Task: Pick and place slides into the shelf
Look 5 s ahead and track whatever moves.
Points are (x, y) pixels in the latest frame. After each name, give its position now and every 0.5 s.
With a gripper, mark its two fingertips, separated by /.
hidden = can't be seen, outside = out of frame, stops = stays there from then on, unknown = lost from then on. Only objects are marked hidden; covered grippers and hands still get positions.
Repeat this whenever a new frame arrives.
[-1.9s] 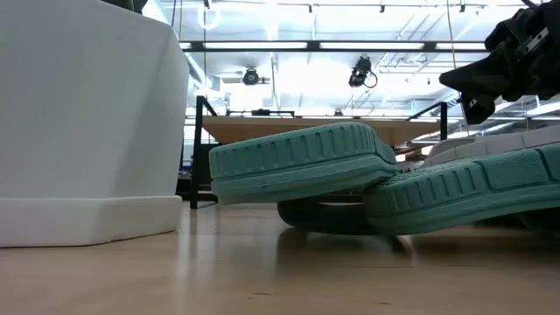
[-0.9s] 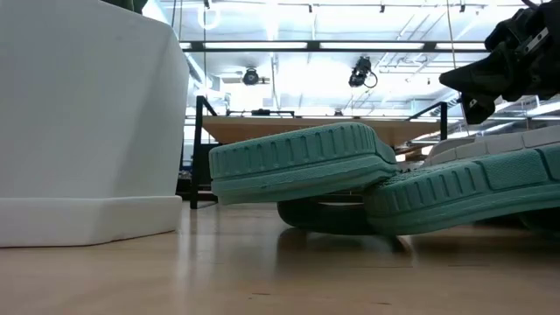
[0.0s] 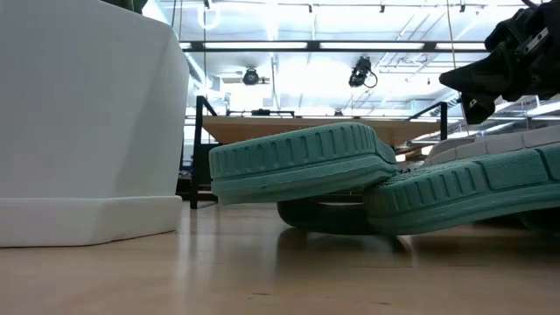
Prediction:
robot's left gripper: (152, 80)/(150, 77) (152, 80)/(150, 76) (152, 77)/(151, 74) (152, 77)/(151, 74) (153, 82)/(153, 80) (153, 84)/(153, 79) (153, 84)/(153, 79) (153, 88)/(153, 82) (153, 90)/(153, 81) (153, 93)/(152, 82) (156, 107)/(156, 96)
robot's right gripper: (442, 80)/(441, 81) (442, 80)/(441, 81) (442, 80)/(441, 81) (442, 80)/(441, 81) (441, 72)/(440, 74) (439, 73)/(439, 75) (458, 12)/(457, 14) outside outside outside outside

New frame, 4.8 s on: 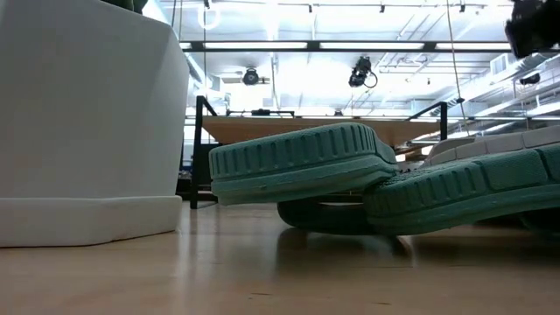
beige slide sandal: (501, 170) (501, 170) (501, 170) (501, 170) (502, 163) (488, 57) (409, 29) (331, 1) hidden hidden hidden
robot's left gripper: (155, 100)/(154, 90) (156, 115)/(157, 105) (156, 117)/(157, 106) (156, 116)/(157, 106) (156, 116)/(157, 106) (156, 115)/(157, 107) (162, 51)/(161, 43) (179, 3)/outside (226, 3)/outside outside outside

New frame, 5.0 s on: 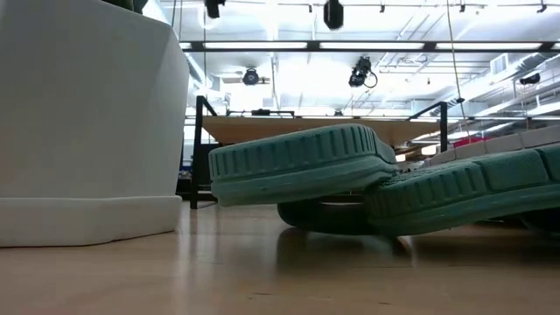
beige slide sandal: hidden hidden hidden hidden hidden hidden hidden (243, 48) (243, 59) (243, 77) (243, 94)
robot's left gripper: outside outside outside outside outside outside outside (252, 36)/(253, 27) (250, 68)/(252, 61) (252, 93)/(255, 87) (251, 94)/(254, 87)

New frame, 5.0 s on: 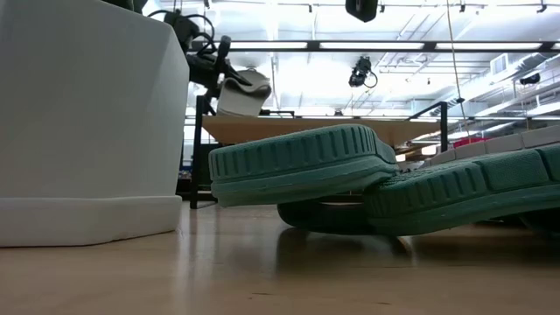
beige slide sandal: (243, 94) (242, 98) (240, 102) (239, 105) (240, 104) (241, 107) stops
robot's left gripper: (251, 94)/(254, 87) (251, 94)/(253, 87) (252, 98)/(254, 91) (241, 119)/(245, 113) (245, 112)/(248, 106) (244, 113)/(248, 107) (248, 124)/(251, 118) (245, 129)/(253, 115) (239, 136)/(251, 119) (243, 130)/(255, 113) (241, 133)/(255, 115)

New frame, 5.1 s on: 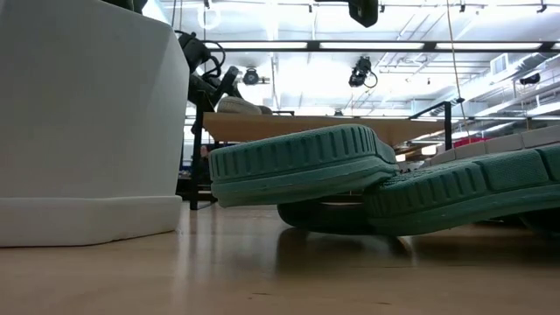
robot's left gripper: (241, 133)/(255, 114) (233, 142)/(253, 120) (236, 138)/(255, 116) (237, 137)/(256, 115) (234, 140)/(254, 118) (220, 130)/(240, 111) (222, 123)/(239, 103) (239, 71)/(251, 58) (243, 9)/outside outside outside
robot's right gripper: outside outside/(316, 0) outside/(316, 0) outside/(316, 1) outside/(316, 1) outside/(316, 0) outside/(316, 3) (316, 5)/(320, 20) (363, 38)/(363, 40) outside outside

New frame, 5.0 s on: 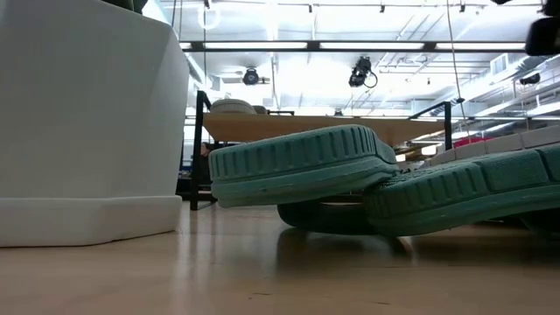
beige slide sandal: (506, 166) (506, 166) (506, 166) (506, 166) (506, 166) (506, 173) (506, 188) stops
green slide sandal: (306, 174) (306, 174) (306, 174) (306, 174) (306, 174) (311, 165) (318, 149) (315, 153) (312, 155) stops
green slide sandal: (477, 191) (477, 191) (477, 191) (477, 191) (477, 191) (477, 187) (479, 179) stops
robot's right gripper: outside outside (537, 18)/(536, 19) (501, 74)/(501, 77) (498, 92)/(507, 106) (504, 135)/(515, 143) (520, 156)/(525, 158) (533, 134)/(533, 134) outside outside outside

